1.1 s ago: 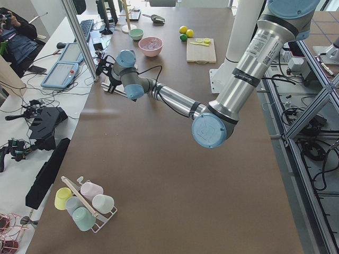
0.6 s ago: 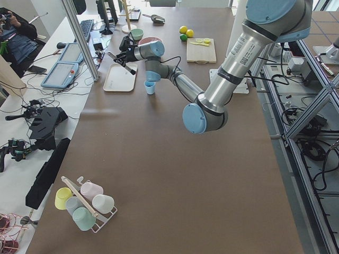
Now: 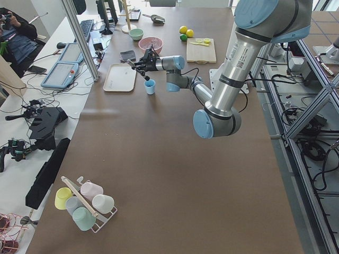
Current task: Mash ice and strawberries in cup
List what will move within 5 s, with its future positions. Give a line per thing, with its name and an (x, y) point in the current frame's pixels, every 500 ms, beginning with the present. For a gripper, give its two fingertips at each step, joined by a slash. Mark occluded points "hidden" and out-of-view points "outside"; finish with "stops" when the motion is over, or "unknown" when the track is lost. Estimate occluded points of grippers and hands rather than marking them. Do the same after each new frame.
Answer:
steel muddler with black tip: (138, 70) (139, 77) (141, 76) (142, 75) (139, 79) (122, 96) (132, 118) (147, 142) (158, 160) stops
robot's left gripper: (132, 69)/(133, 65) (134, 75)/(135, 72) (133, 70)/(134, 66) (139, 74)/(140, 71) (133, 73)/(134, 69) (113, 94)/(114, 90) (128, 145)/(127, 140) (150, 160)/(150, 156) (149, 160)/(150, 156) (140, 167)/(144, 156) (123, 166)/(126, 150)

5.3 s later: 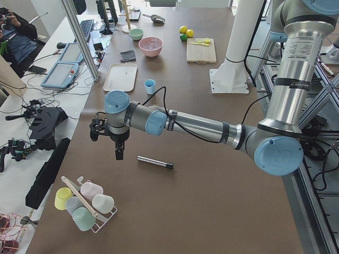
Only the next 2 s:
robot's left gripper: (120, 158)/(122, 141) (141, 178)/(142, 159) (153, 187)/(152, 167) (147, 188)/(148, 168) (151, 193)/(151, 173)

